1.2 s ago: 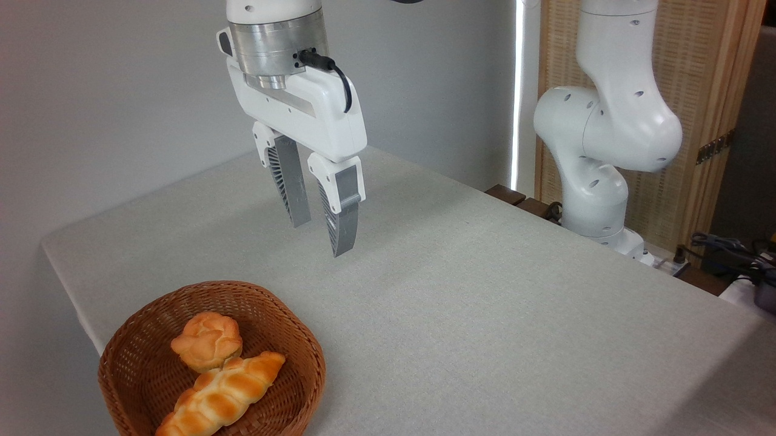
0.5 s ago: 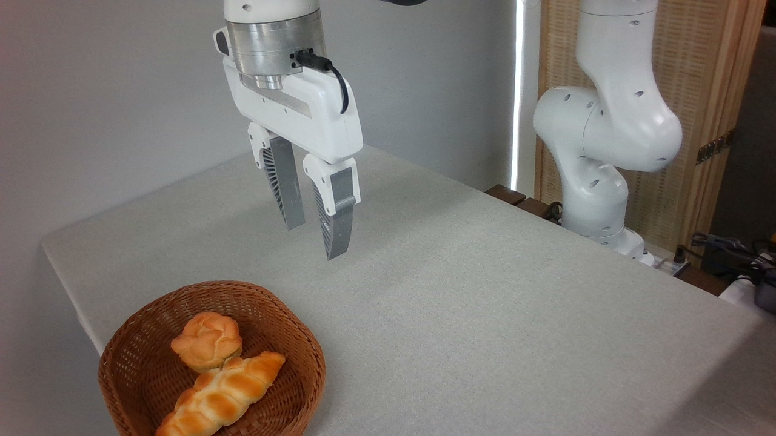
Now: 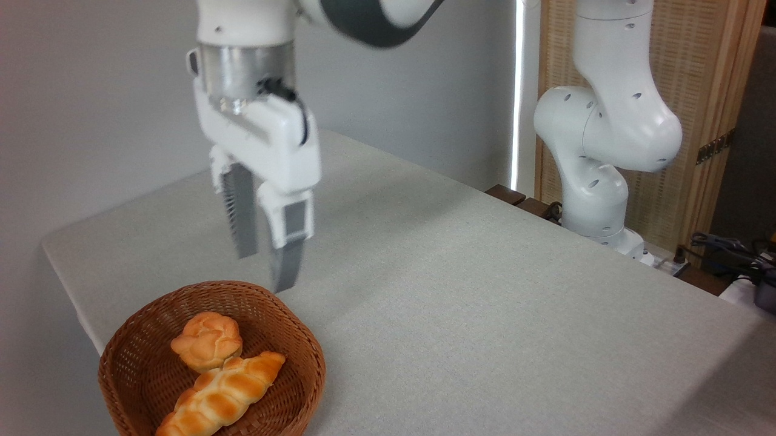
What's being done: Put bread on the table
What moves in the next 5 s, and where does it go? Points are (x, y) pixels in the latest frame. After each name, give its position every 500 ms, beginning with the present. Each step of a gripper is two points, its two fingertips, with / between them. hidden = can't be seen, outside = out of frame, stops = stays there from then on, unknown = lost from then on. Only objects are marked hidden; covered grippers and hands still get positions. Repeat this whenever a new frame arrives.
round bread roll: (207, 342) (207, 342) (206, 343) (205, 344) (204, 343) (203, 328) (242, 290) (339, 249) (353, 264) (357, 267) (362, 270)
robot gripper: (284, 289)/(247, 256) (257, 314)/(229, 281) (230, 338)/(211, 307) (204, 362)/(193, 333) (200, 356)/(192, 336) (197, 335)/(193, 321) (238, 296)/(232, 283) (335, 257)/(329, 245) (348, 271)/(342, 258) (352, 275)/(346, 262) (356, 279)/(350, 266)

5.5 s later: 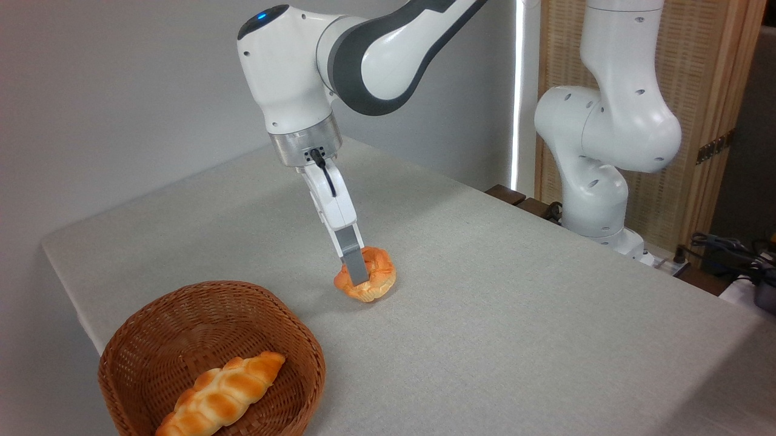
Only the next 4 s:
robot gripper: (360, 283)/(354, 270) (353, 286)/(338, 258) (329, 275)/(308, 247) (329, 259)/(297, 231) (331, 257)/(294, 230) (329, 258)/(291, 231) (334, 255)/(292, 228) (338, 252)/(293, 225) (341, 249)/(293, 223)

